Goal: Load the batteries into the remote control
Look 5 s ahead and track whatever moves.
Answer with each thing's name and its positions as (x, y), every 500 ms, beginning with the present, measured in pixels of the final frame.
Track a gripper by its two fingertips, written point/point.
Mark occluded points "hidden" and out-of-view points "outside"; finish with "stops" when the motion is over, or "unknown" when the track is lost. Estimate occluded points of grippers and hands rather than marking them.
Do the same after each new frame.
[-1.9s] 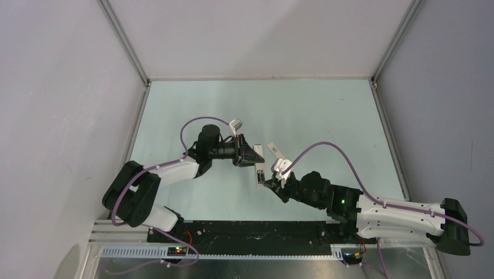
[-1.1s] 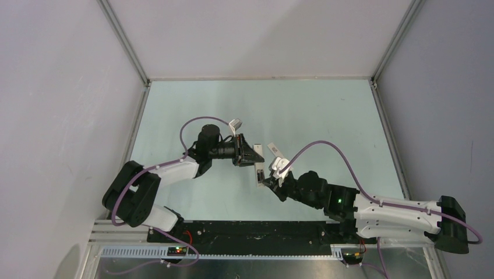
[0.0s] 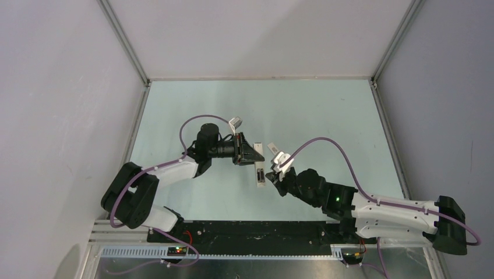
white remote control: (259, 165) (259, 164) (258, 163) (258, 163) (257, 163) (257, 163) (256, 162) (253, 161) (250, 160) (249, 160) (247, 171)
robot's left gripper: (263, 161)/(264, 159) (263, 160)/(264, 159) (263, 158)/(264, 157) (262, 159)/(263, 158) (262, 158)/(263, 158) (262, 157)/(263, 157) (261, 156)/(262, 155) (255, 155)/(256, 154) (251, 154)/(253, 152) (251, 155)/(253, 153) (226, 160)/(236, 150)
robot's right gripper: (266, 174)/(266, 174) (272, 166)/(278, 163) (261, 186)/(268, 180) (259, 182)/(265, 178) (258, 179)/(261, 178) (258, 177)/(261, 176) (259, 170)/(266, 170) (252, 168)/(264, 164) (249, 172)/(265, 166) (250, 174)/(256, 171) (248, 180)/(254, 177)

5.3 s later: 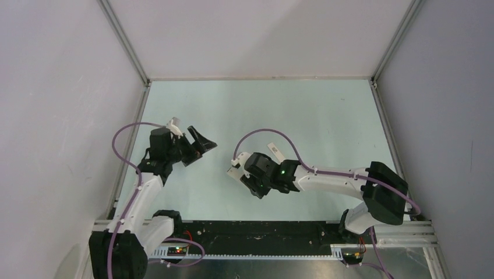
robot's left gripper: (202, 154)/(215, 144) (197, 156)/(212, 147) (194, 154)/(209, 146) (182, 153)/(199, 143) (180, 153)/(197, 143) (185, 153)/(202, 144) (188, 154)/(204, 145) (210, 156)/(226, 151) (238, 153)/(254, 152) (244, 155)/(260, 155) (244, 155)/(261, 154)
robot's right gripper: (253, 192)/(257, 187) (255, 195)/(256, 189) (255, 196)/(257, 182) (257, 168)/(270, 153) (278, 164)/(296, 156) (276, 155)/(286, 151) (277, 154)/(283, 152) (278, 154)/(283, 153) (275, 151)/(281, 150) (268, 150)/(279, 149) (274, 161)/(286, 158)

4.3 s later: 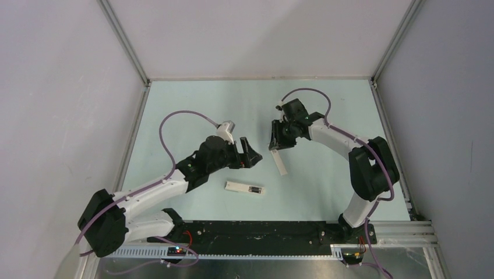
robot's left gripper: (245, 156)/(261, 156) (244, 155)/(261, 154) (244, 155)/(261, 154) (245, 155)/(261, 154) (249, 159)/(265, 159) (252, 162)/(269, 162) (243, 160)/(260, 161) (236, 158)/(253, 157) stops
robot's right gripper: (270, 148)/(277, 148) (271, 159)/(284, 156) (276, 163)/(286, 160) (279, 162)/(284, 160) (277, 160)/(282, 159) (274, 159)/(283, 158) (267, 166)/(279, 163) (270, 169)/(280, 167) (270, 169)/(279, 167) (272, 168)/(277, 167) (272, 163)/(277, 162)

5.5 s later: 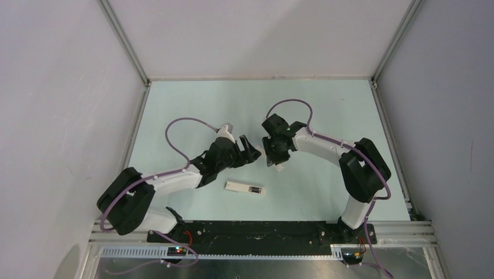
white battery cover: (271, 157) (270, 158) (269, 158) (269, 159) (267, 158) (266, 158) (263, 159) (260, 160) (258, 161) (257, 163) (254, 166)
robot's left gripper: (245, 157)/(259, 152) (238, 156)/(252, 150) (238, 156)/(251, 150) (239, 157)/(252, 151) (241, 158)/(254, 152) (242, 158)/(255, 151) (243, 155)/(254, 148) (248, 154)/(254, 150) (252, 151)/(254, 150) stops
robot's right gripper: (268, 165)/(275, 163) (267, 166)/(280, 159) (273, 166)/(280, 161) (273, 166)/(277, 162) (271, 167)/(275, 164) (269, 166)/(273, 163) (265, 167)/(270, 164) (262, 169)/(266, 166) (259, 168)/(264, 166) (258, 170)/(271, 164) (252, 170)/(262, 160)

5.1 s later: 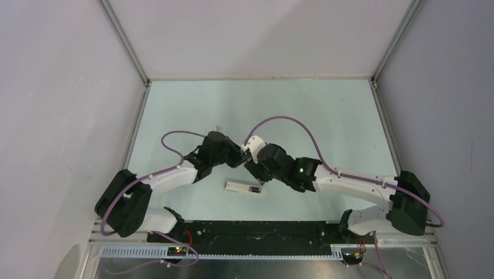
white battery cover: (254, 166) (260, 172) (263, 173) (263, 175) (264, 175) (264, 173) (262, 168) (262, 167) (264, 162) (275, 152) (265, 168)
robot's left gripper: (253, 154)/(253, 154) (256, 158)/(256, 158) (263, 158)/(263, 158) (263, 161)/(263, 161) (264, 161)/(264, 161) (264, 159)/(264, 159) (264, 155)/(264, 155) (264, 156)/(264, 156) (259, 159)/(264, 149) (248, 153)/(256, 144) (220, 170)/(232, 164)
robot's right gripper: (254, 172)/(263, 161) (263, 181)/(270, 166) (262, 185)/(268, 167) (263, 182)/(269, 164) (261, 187)/(265, 169) (260, 188)/(263, 171) (261, 183)/(263, 169) (261, 173)/(262, 168) (263, 161)/(263, 161) (277, 150)/(277, 150) (276, 163)/(276, 163)

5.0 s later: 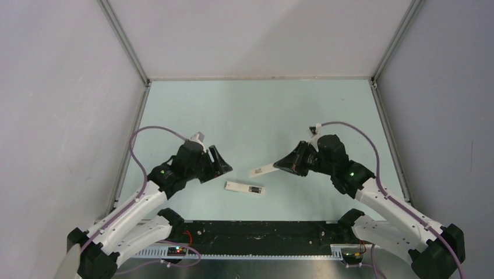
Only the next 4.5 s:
white battery cover: (264, 170) (264, 176) (265, 185) (265, 194) (266, 202) (267, 198) (269, 189) (262, 193) (259, 189) (254, 190)
robot's left gripper: (219, 173)/(231, 168) (210, 187)/(217, 184) (210, 193)/(215, 191) (216, 190)/(221, 188) (217, 189)/(222, 187) (221, 189)/(226, 187) (223, 189)/(228, 188) (225, 186)/(230, 184) (221, 186)/(225, 184) (219, 189)/(224, 187)
robot's right gripper: (275, 165)/(275, 165) (276, 174)/(276, 174) (278, 175)/(278, 175) (278, 180)/(278, 180) (274, 194)/(274, 194) (274, 192)/(274, 192) (277, 182)/(277, 182) (269, 187)/(269, 187) (265, 184)/(265, 184) (264, 182)/(264, 182)

